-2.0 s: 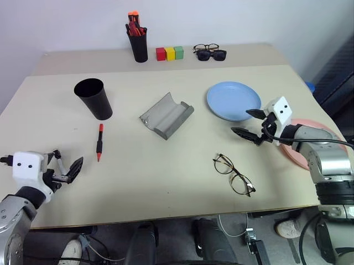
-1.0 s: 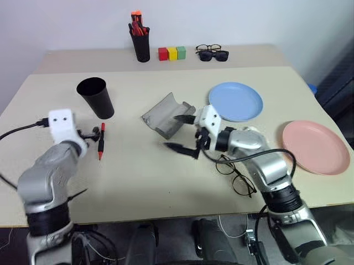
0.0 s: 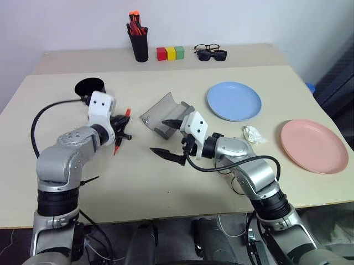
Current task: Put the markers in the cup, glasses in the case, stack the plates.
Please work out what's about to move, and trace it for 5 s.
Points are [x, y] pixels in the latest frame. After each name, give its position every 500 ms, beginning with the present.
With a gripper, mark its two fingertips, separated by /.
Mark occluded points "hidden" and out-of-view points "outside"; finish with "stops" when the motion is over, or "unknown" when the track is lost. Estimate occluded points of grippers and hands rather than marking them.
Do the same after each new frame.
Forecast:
red and black marker: [122, 131] [75, 50] [87, 67] [96, 94] [96, 94] [96, 94] [96, 94] hidden [100, 93] stops
grey and black marker: hidden hidden hidden hidden hidden [62, 161] [13, 91] [84, 52] hidden hidden [96, 96]
left gripper: [127, 118]/[122, 116] [72, 28]/[67, 29] [86, 52]/[81, 54] [77, 56]/[49, 62] [47, 93]/[25, 97] [57, 145]/[47, 143] [8, 78]/[2, 81] [82, 34]/[77, 35] [96, 58]/[73, 62] [134, 86]/[106, 85] [186, 128]/[169, 115]
right gripper: [149, 149]/[161, 121] [144, 139]/[157, 114] [145, 135]/[159, 110] [144, 128]/[160, 104] [146, 128]/[162, 105] [146, 129]/[161, 107] [147, 129]/[163, 107] [158, 92]/[180, 76] [160, 94]/[181, 79] [174, 105]/[193, 87] [197, 121]/[213, 98]

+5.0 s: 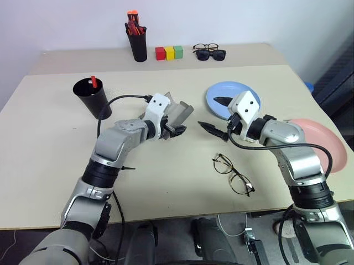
grey glasses case: [167, 116] [173, 116] [178, 141] [178, 141] [178, 141] [178, 141] [178, 141] [178, 141] [178, 141] [178, 141] [183, 142]
round thin-framed glasses: [234, 175] [234, 175] [237, 176] [237, 176] [240, 173] [241, 174] [241, 174] [239, 173] [199, 131] [183, 138] [185, 145]
left gripper: [186, 128]/[169, 115] [180, 128]/[176, 124] [175, 157]/[174, 148] [168, 158]/[163, 140] [172, 166]/[166, 146] [165, 163]/[158, 145] [179, 172]/[173, 151] [178, 172]/[172, 152] [148, 153]/[138, 138] [138, 150]/[125, 137] [150, 124]/[143, 119]
right gripper: [197, 121]/[213, 98] [200, 129]/[216, 107] [220, 155]/[234, 134] [233, 176]/[247, 157] [239, 169]/[241, 166] [239, 162]/[241, 158] [235, 176]/[245, 161] [238, 171]/[242, 165] [199, 127]/[202, 124] [183, 134]/[185, 131] [186, 140]/[193, 119]

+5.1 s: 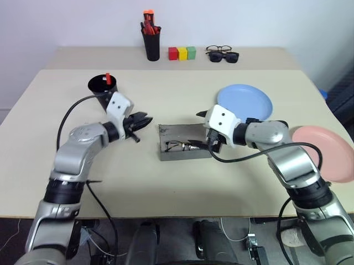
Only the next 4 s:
grey glasses case: [184, 142] [177, 142] [177, 148] [178, 151] stops
round thin-framed glasses: [186, 146] [179, 147] [179, 147] hidden hidden hidden hidden hidden hidden
blue plate: [235, 101] [235, 101] [235, 101] [235, 101] [255, 99] [296, 115] [317, 145] [322, 147] [315, 143]
left gripper: [153, 118]/[148, 114] [171, 121]/[168, 119] [171, 136]/[169, 132] [166, 139]/[163, 134] [166, 141]/[163, 136] [178, 142]/[175, 136] [184, 142]/[181, 135] [175, 141]/[171, 136] [174, 133]/[170, 128]
right gripper: [188, 140]/[196, 114] [211, 151]/[225, 127] [212, 146]/[227, 123] [223, 131]/[233, 112] [243, 122]/[248, 113] [279, 135]/[283, 125] [283, 148]/[287, 139] [256, 139]/[262, 133] [306, 137]/[313, 130]

